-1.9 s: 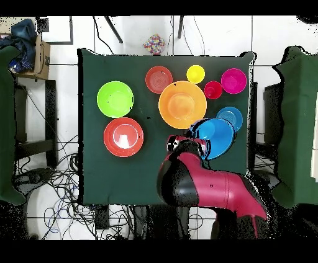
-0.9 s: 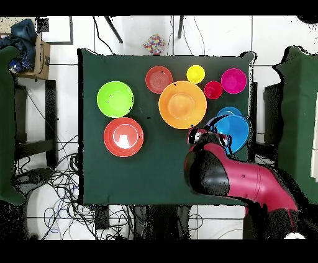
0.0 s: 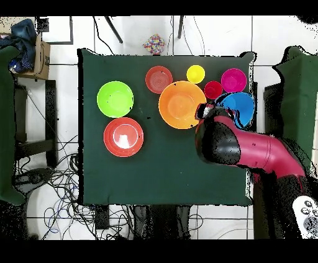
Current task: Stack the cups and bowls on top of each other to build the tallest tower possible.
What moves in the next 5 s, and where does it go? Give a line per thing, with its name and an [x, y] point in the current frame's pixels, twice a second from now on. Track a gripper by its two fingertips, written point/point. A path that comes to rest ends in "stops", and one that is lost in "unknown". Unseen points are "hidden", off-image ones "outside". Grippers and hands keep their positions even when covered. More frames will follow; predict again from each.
large blue bowl: [234, 112] [229, 97] [213, 80] [206, 68] [205, 72] [199, 78] [190, 82] [186, 84] [185, 86] [185, 97] [185, 102]
gripper: [216, 104]/[216, 104] [216, 90]/[216, 90] [196, 75]/[196, 75] [185, 60]/[185, 60] [186, 64]/[186, 64] [182, 71]/[182, 71] [173, 76]/[173, 76] [167, 80]/[167, 80] [166, 81]/[169, 81] [167, 84]/[177, 85] [177, 83]/[188, 84]

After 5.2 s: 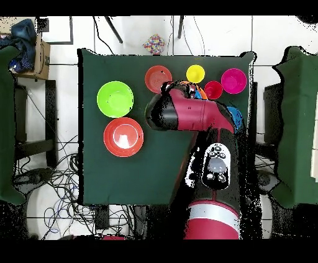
gripper: [180, 80]/[191, 82] [212, 72]/[223, 75] [245, 75]/[256, 80] [240, 71]/[250, 76] [231, 67]/[242, 70] [235, 60]/[247, 62] [251, 66]/[261, 71] [241, 78]/[249, 83] [219, 69]/[229, 73] [207, 68]/[216, 72] [201, 77]/[210, 80]

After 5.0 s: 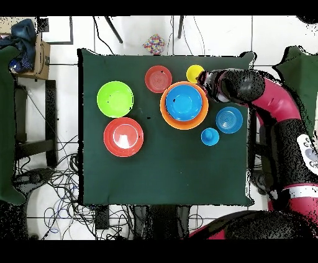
gripper: [201, 77]/[210, 80] [195, 83]/[204, 85] [195, 85]/[204, 87] [197, 86]/[206, 87] [197, 87]/[206, 88] [193, 87]/[203, 88] [196, 84]/[205, 86] [199, 88]/[209, 89] [203, 94]/[213, 96] [206, 97]/[215, 99] [212, 101]/[222, 102]

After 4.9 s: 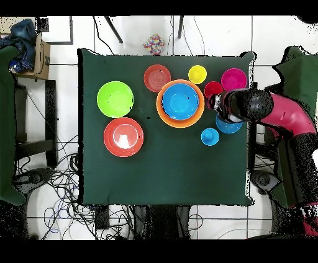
gripper: [211, 100]/[220, 102] [214, 106]/[223, 107] [211, 111]/[220, 112] [208, 114]/[217, 114] [207, 117]/[216, 117] [210, 118]/[217, 118] [214, 120]/[214, 120] [215, 122]/[215, 122] [217, 121]/[217, 121] [221, 119]/[221, 119] [221, 115]/[221, 115]

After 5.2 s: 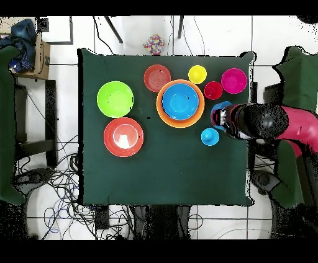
small blue bowl: [226, 116] [223, 114] [220, 108] [213, 97] [203, 87] [193, 82] [188, 82] [183, 83] [181, 92] [181, 102] [181, 102]
gripper: [220, 115]/[220, 115] [217, 113]/[217, 113] [215, 106]/[215, 106] [209, 95]/[209, 95] [199, 83]/[199, 83] [192, 73]/[192, 73] [188, 73]/[188, 73] [181, 77]/[181, 77] [172, 78]/[180, 77] [170, 77]/[181, 76] [172, 77]/[183, 76]

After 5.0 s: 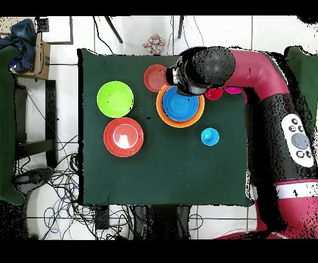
gripper: [172, 77]/[183, 76] [185, 75]/[196, 75] [193, 84]/[205, 84] [186, 92]/[197, 91] [185, 94]/[196, 92] [186, 98]/[197, 96] [183, 104]/[193, 102] [182, 109]/[192, 106] [183, 114]/[193, 111] [186, 121]/[196, 119] [192, 122]/[202, 119]

